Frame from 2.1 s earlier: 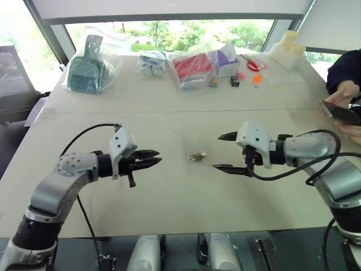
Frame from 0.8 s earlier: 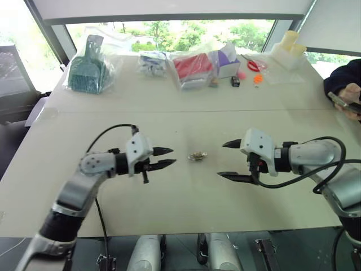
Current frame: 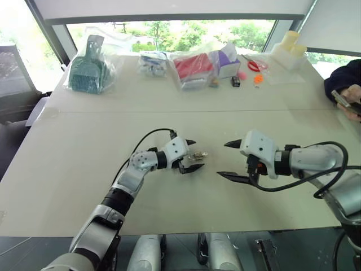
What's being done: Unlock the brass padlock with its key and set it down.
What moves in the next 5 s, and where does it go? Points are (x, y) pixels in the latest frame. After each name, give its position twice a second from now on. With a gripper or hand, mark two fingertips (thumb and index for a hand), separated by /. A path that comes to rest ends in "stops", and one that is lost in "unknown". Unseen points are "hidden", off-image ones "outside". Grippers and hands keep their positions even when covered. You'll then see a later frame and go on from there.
brass padlock: (196, 156) (193, 154) (195, 155) (198, 154) (189, 155) (162, 155) (170, 137) stops
small silver key: (204, 154) (201, 151) (203, 151) (206, 152) (197, 152) (170, 154) (180, 137) stops
left gripper: (196, 142)/(205, 164) (193, 152)/(194, 155) (191, 151)/(196, 162) (196, 146)/(204, 165) (193, 149)/(196, 157) (168, 150)/(168, 159) (177, 133)/(177, 142) stops
right gripper: (223, 145)/(216, 172) (221, 141)/(214, 169) (221, 134)/(213, 161) (224, 132)/(216, 159) (222, 132)/(214, 159) (204, 128)/(198, 157) (187, 119)/(183, 149) (182, 127)/(181, 141) (178, 134)/(178, 135) (180, 135)/(180, 139) (179, 127)/(181, 141)
hand on the left: (355, 89)/(345, 102) (353, 90)/(344, 101) (355, 93)/(347, 103) (358, 96)/(349, 105) (357, 97)/(347, 103) (357, 98)/(347, 103) (357, 99)/(349, 104) (357, 98)/(348, 104) (357, 98)/(348, 103) (356, 97)/(347, 103) (353, 92)/(343, 102)

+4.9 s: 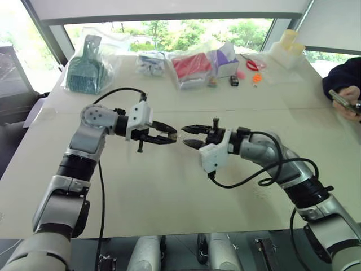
smartphone: (345, 102) (344, 100) (343, 107) (344, 105) (342, 104) (340, 109) (342, 106) stops
left gripper: (177, 132)/(177, 141) (180, 131)/(178, 141) (182, 131)/(180, 141) (179, 129)/(177, 139) (177, 127)/(176, 137) (179, 128)/(177, 138) (179, 128)/(177, 138) (179, 122)/(176, 147) (169, 121)/(169, 134) (166, 127)/(166, 129) (165, 131)/(165, 133)
right gripper: (180, 129)/(182, 141) (174, 120)/(178, 142) (171, 119)/(176, 142) (174, 123)/(177, 135) (175, 125)/(177, 132) (172, 126)/(176, 136) (171, 131)/(172, 135) stops
hand on the left: (353, 92)/(344, 102) (354, 93)/(341, 102) (349, 99)/(333, 102) (353, 98)/(339, 103) (352, 96)/(337, 102) (348, 98)/(333, 103) stops
hand on the right: (353, 114)/(333, 104) (349, 109)/(330, 102) (350, 116)/(333, 109) (349, 115)/(330, 106) (349, 113)/(332, 108) (351, 119)/(335, 115) (349, 116)/(329, 106) stops

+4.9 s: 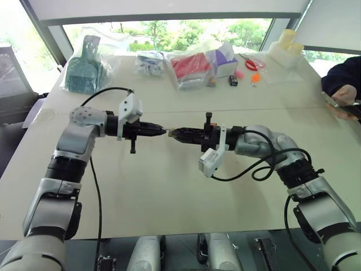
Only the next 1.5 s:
brass padlock: (168, 133) (175, 138) (181, 144) (187, 148)
left gripper: (166, 130)/(166, 132) (162, 134)/(162, 136) (157, 137)/(157, 139) (151, 141)/(151, 142)
right gripper: (170, 132)/(171, 134) (175, 134)/(178, 142) (180, 135)/(184, 149) (187, 137)/(194, 158)

